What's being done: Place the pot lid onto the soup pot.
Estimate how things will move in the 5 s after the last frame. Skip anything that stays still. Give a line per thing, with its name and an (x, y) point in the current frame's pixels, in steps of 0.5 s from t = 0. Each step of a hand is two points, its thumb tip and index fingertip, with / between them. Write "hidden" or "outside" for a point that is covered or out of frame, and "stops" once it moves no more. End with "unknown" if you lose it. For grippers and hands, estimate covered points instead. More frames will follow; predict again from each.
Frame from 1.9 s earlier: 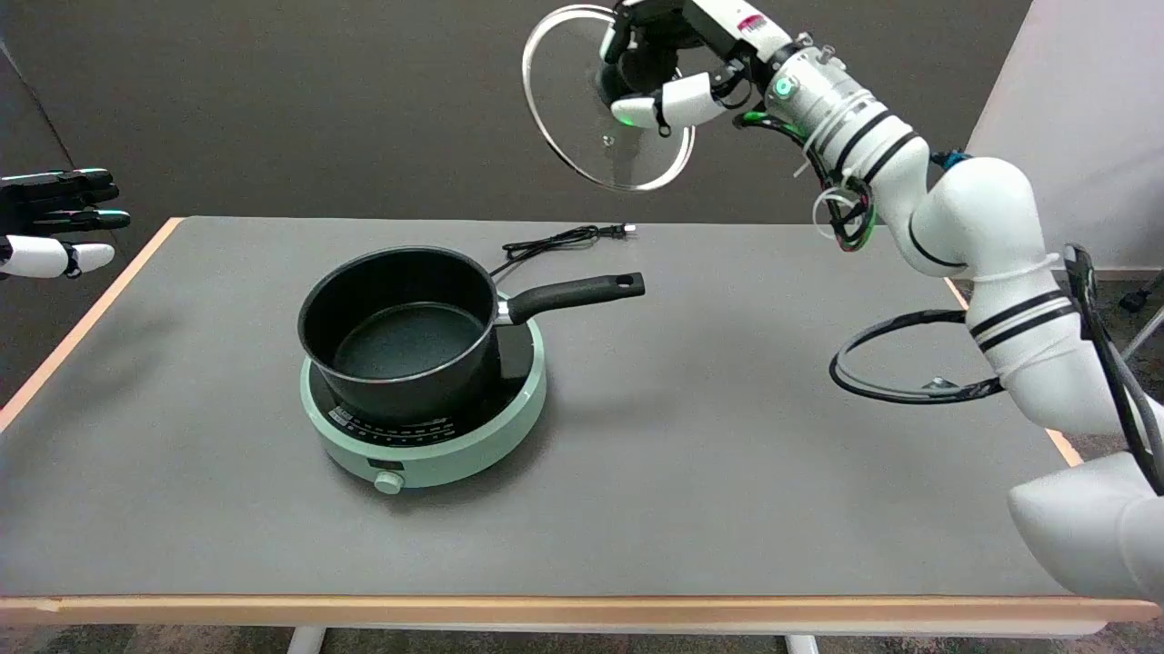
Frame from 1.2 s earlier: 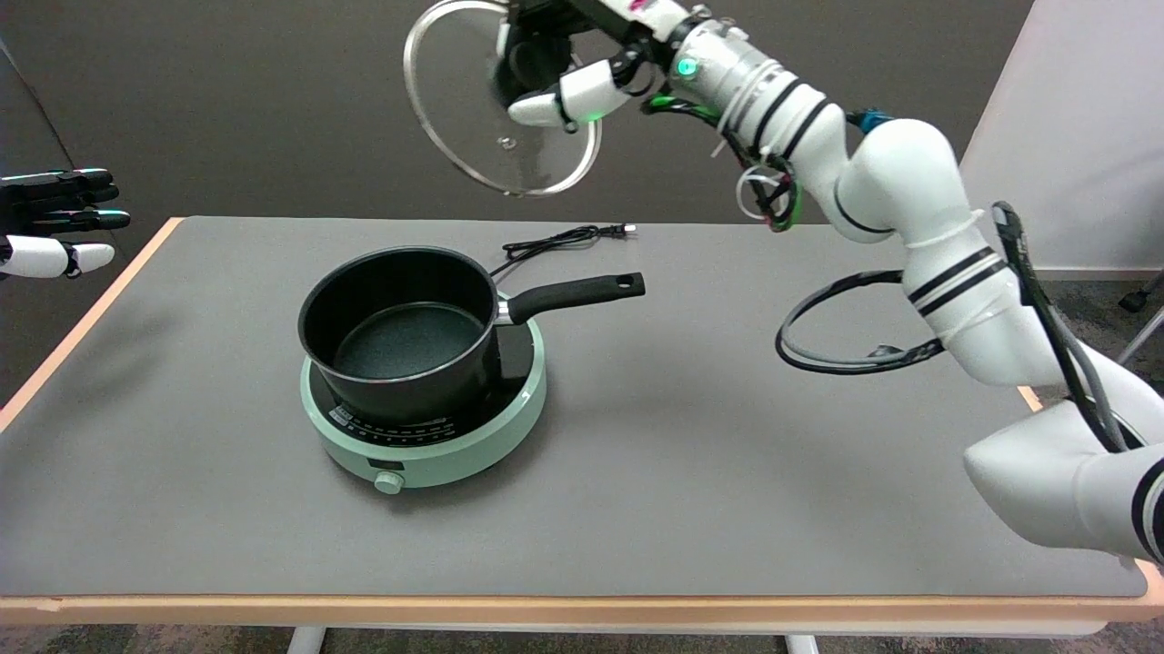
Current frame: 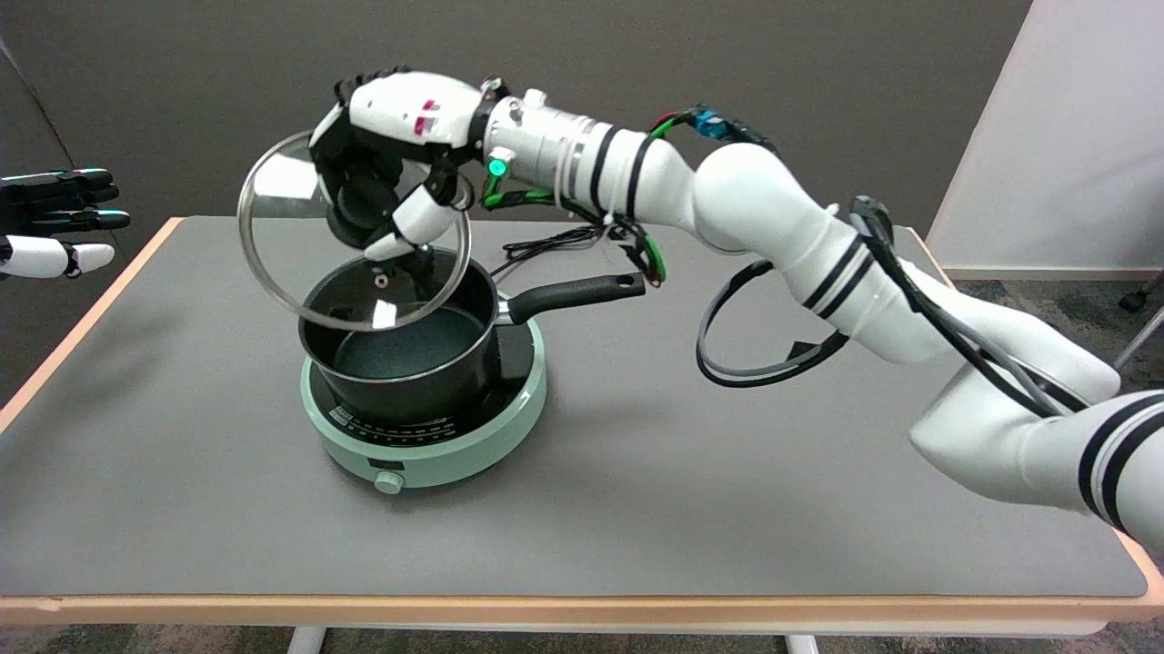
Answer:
glass pot lid with black knob: (355, 227) (353, 262) (366, 265) (380, 254) (385, 249) (392, 244) (406, 255) (409, 273) (402, 288) (402, 294) (404, 300)
right robot hand: (367, 254)/(340, 231) (364, 277)/(333, 255) (378, 274)/(344, 256) (395, 267)/(360, 251) (400, 261)/(365, 244) (408, 254)/(374, 238) (424, 263)/(388, 250) (427, 275)/(389, 265) (420, 282)/(378, 273) (417, 287)/(376, 278) (415, 292)/(375, 283)

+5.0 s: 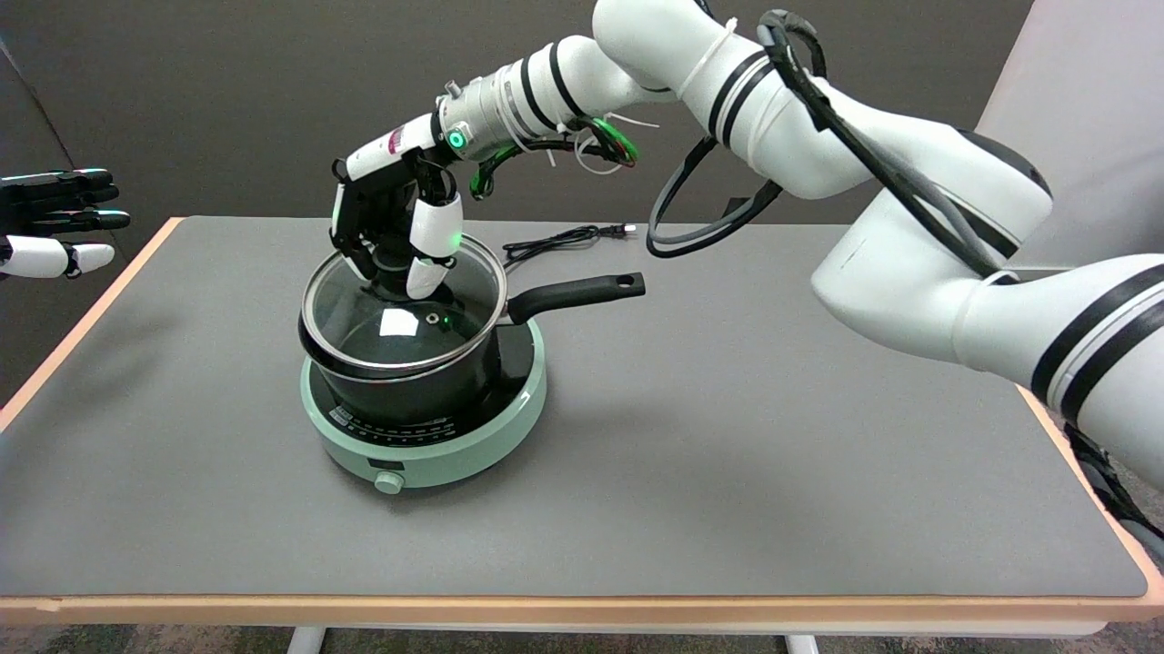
right robot hand: (415, 292)/(375, 283) (406, 298)/(366, 289) (398, 304)/(358, 295) (395, 302)/(355, 293) (399, 300)/(359, 290) (405, 300)/(365, 289) (407, 304)/(366, 293) (407, 308)/(354, 297) (399, 301)/(341, 287) (389, 291)/(329, 273) (393, 277)/(331, 251)

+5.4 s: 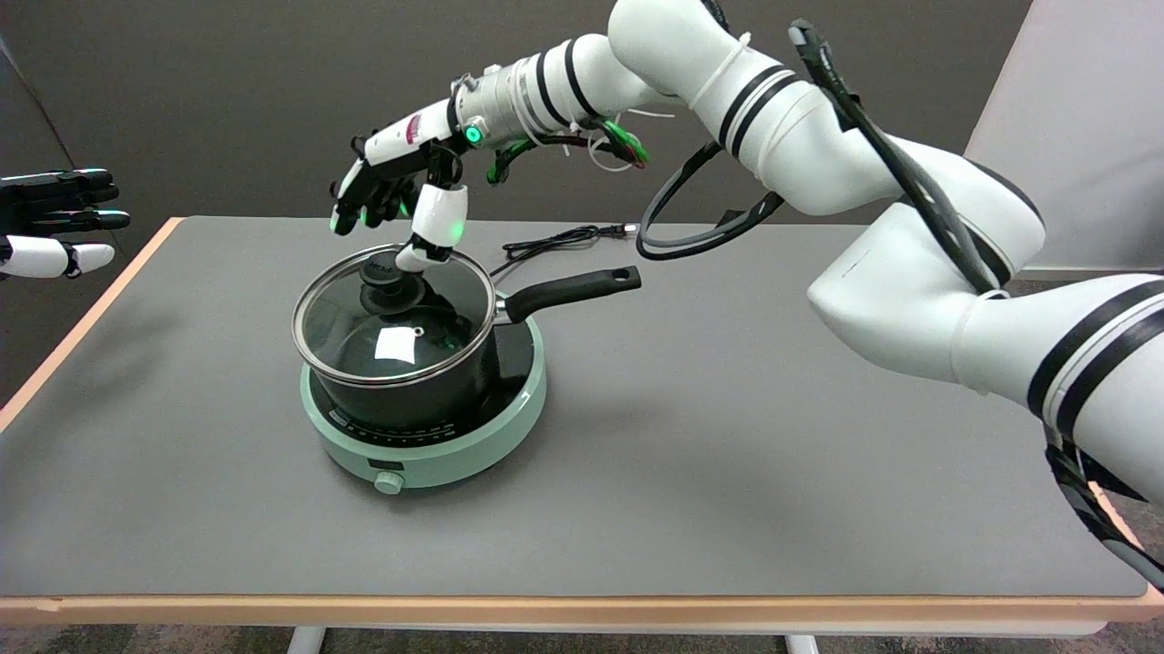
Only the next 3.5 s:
right robot hand: (402, 263)/(340, 231) (445, 168)/(407, 126) (488, 72)/(474, 21) outside outside outside outside (795, 105)/(797, 64)

